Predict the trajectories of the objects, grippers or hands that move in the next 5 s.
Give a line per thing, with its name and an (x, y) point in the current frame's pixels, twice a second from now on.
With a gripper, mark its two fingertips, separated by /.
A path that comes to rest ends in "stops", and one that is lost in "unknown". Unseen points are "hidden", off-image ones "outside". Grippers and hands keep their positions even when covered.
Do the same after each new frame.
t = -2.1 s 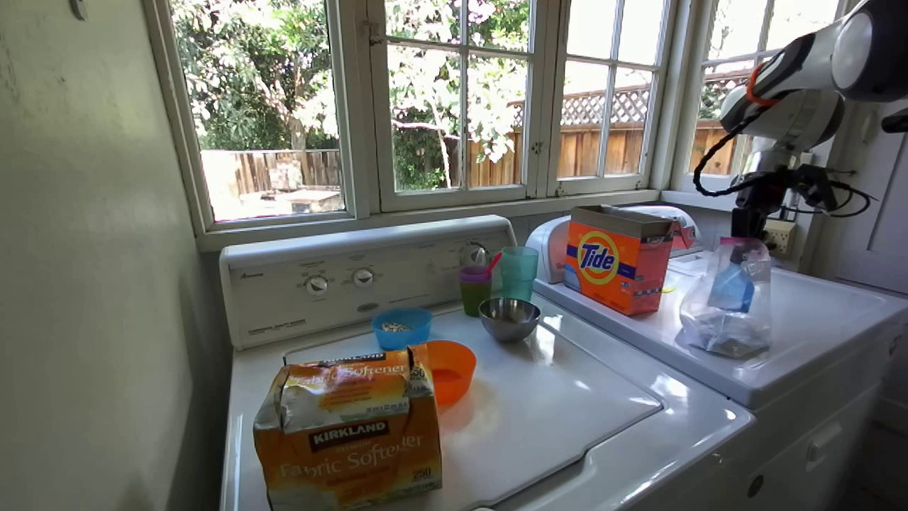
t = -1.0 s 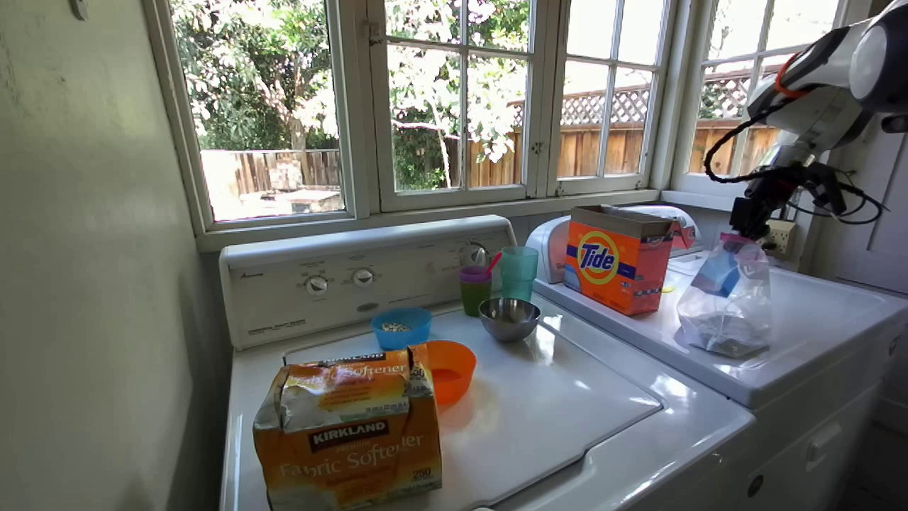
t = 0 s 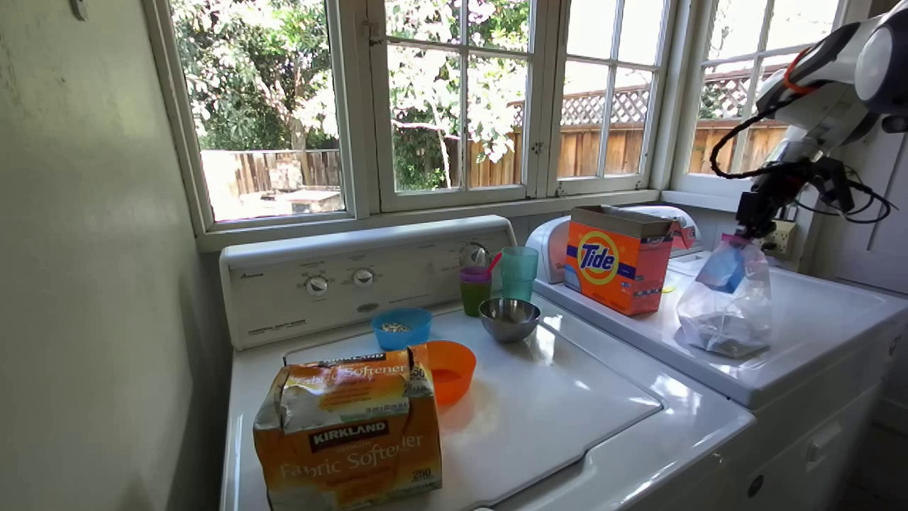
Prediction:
blue plastic scoop: (725, 267) (738, 268) (751, 268) (752, 268) (754, 266) (755, 263) (756, 260) (759, 258) (768, 251) (777, 243) (779, 239)
gripper: (736, 248)/(734, 246) (751, 242)/(750, 240) (762, 250)/(761, 247) (762, 250)/(761, 247) (769, 248)/(768, 246) (768, 244)/(767, 242) (772, 242)/(771, 240) (772, 241)/(771, 238) (788, 231)/(787, 228) (794, 224)/(793, 222) (796, 220)/(795, 217)

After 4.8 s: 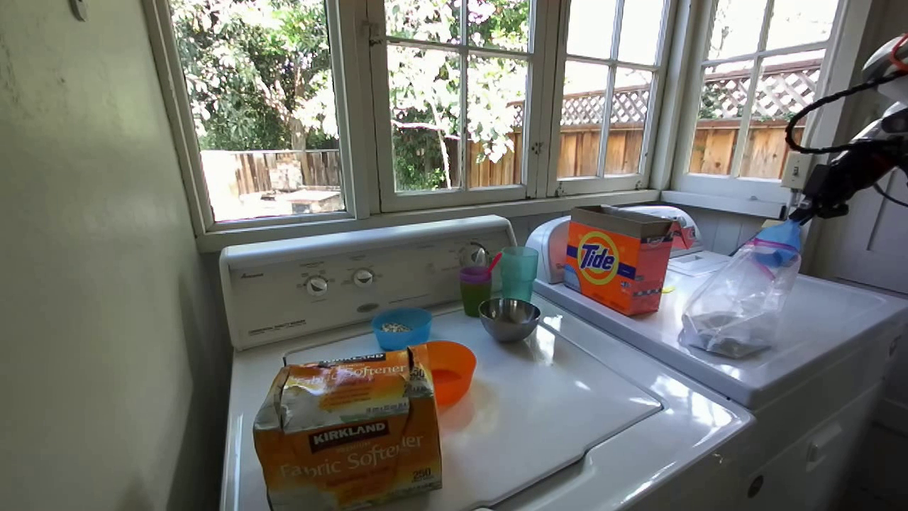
blue plastic scoop: (777, 241) (782, 236) (786, 230) (787, 228) (780, 222) (768, 216) (751, 214) (734, 212) (706, 209) (687, 223) (688, 243)
gripper: (795, 222)/(794, 220) (799, 215)/(798, 213) (805, 210)/(804, 208) (808, 208)/(807, 205) (802, 202)/(801, 199) (789, 197)/(788, 194) (772, 195)/(772, 192) (752, 194)/(752, 191) (723, 190)/(723, 187) (697, 201)/(696, 198) (691, 223)/(691, 221)

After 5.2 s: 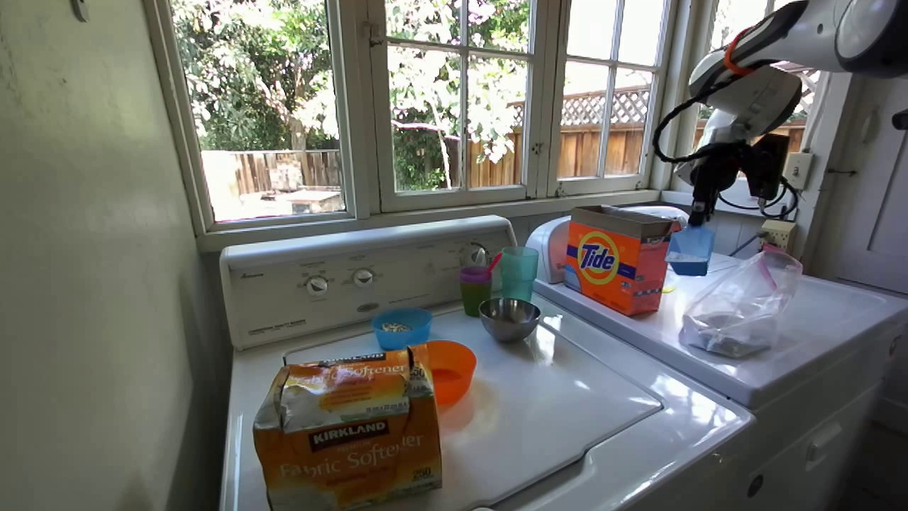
blue plastic scoop: (691, 250) (693, 252) (683, 255) (667, 264) (652, 275) (648, 278) (645, 282) (645, 282) (651, 275) (656, 272) (659, 275)
orange Tide detergent box: (619, 260) (619, 260) (619, 260) (619, 260) (621, 260) (630, 260) (638, 261) stops
gripper: (694, 227)/(694, 224) (698, 229)/(699, 226) (691, 231)/(691, 228) (677, 238)/(677, 235) (656, 256)/(656, 253) (647, 263)/(648, 259) (645, 261)/(645, 258) (645, 262)/(646, 258) (643, 251)/(644, 248) (655, 243)/(656, 240) (652, 243)/(654, 240)

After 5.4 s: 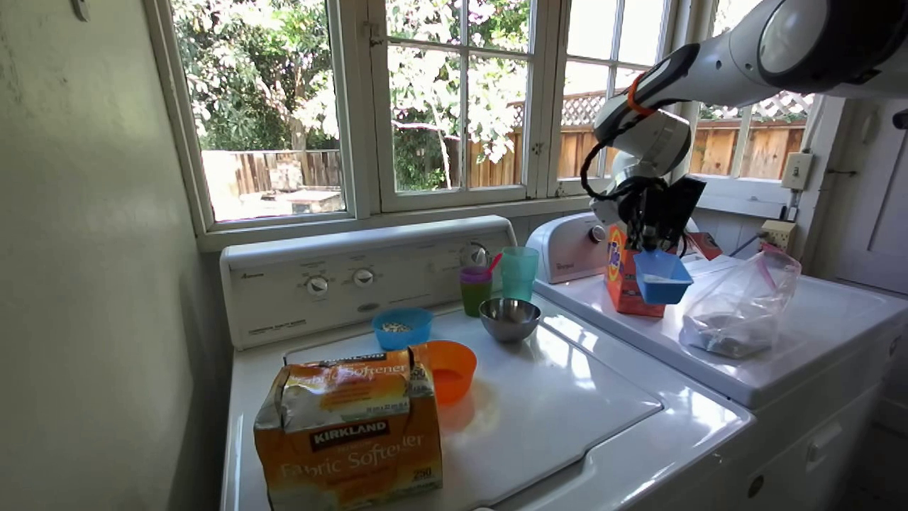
blue plastic scoop: (661, 277) (663, 279) (657, 283) (652, 292) (650, 302) (655, 314) (657, 321) (657, 321) (655, 322) (638, 324) (622, 326)
gripper: (648, 251)/(649, 247) (650, 253)/(651, 249) (643, 256)/(644, 253) (638, 265)/(639, 262) (632, 276)/(633, 273) (635, 290)/(636, 286) (637, 297)/(638, 293) (640, 296)/(640, 292) (639, 298)/(639, 295) (636, 301)/(636, 298) (614, 299)/(614, 295)

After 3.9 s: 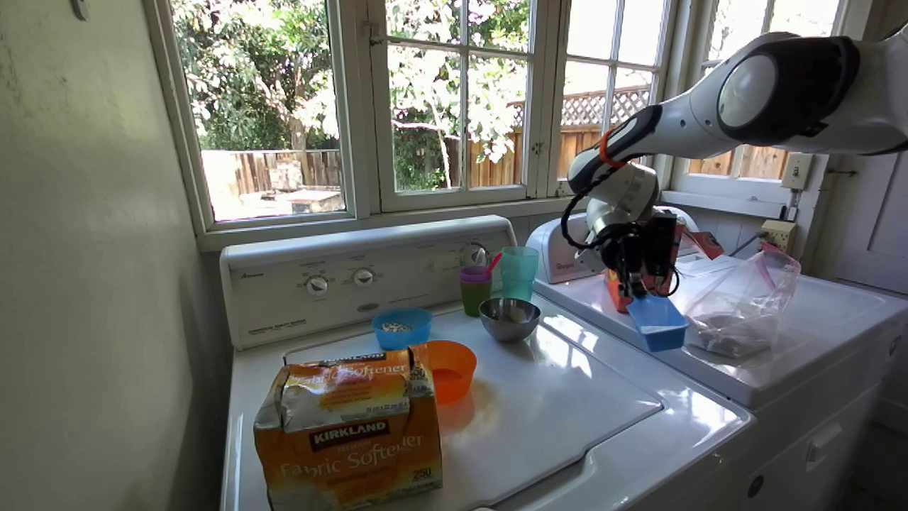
blue plastic scoop: (657, 322) (640, 324) (624, 326) (613, 332) (606, 340) (599, 349) (591, 350) (583, 349) (578, 350) (572, 350) (570, 352)
gripper: (640, 298)/(640, 294) (635, 301)/(636, 297) (619, 299)/(620, 295) (596, 309)/(596, 305) (591, 320)/(591, 317) (590, 323)/(590, 320) (589, 323)/(589, 320) (580, 323)/(580, 320) (574, 324)/(574, 322) stops

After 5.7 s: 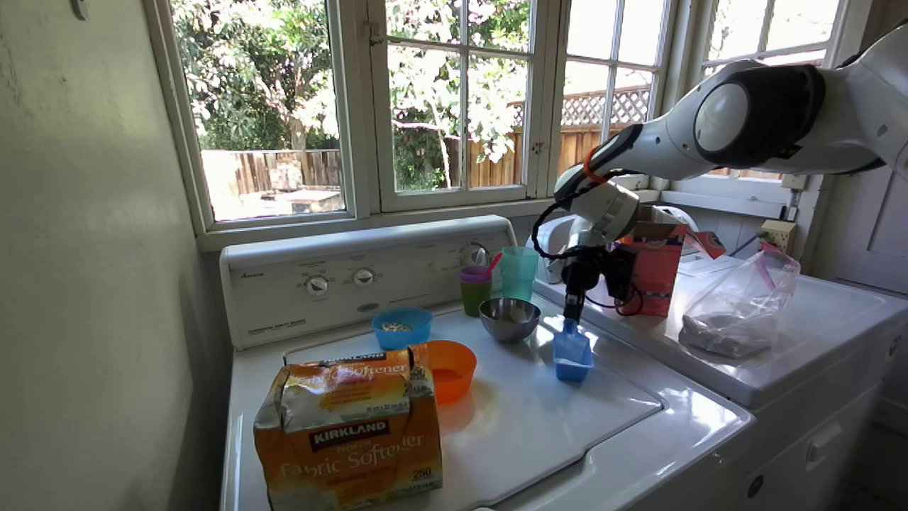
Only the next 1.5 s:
gripper: (568, 331)/(569, 316) (566, 333)/(567, 316) (556, 333)/(555, 317) (556, 325)/(552, 308)

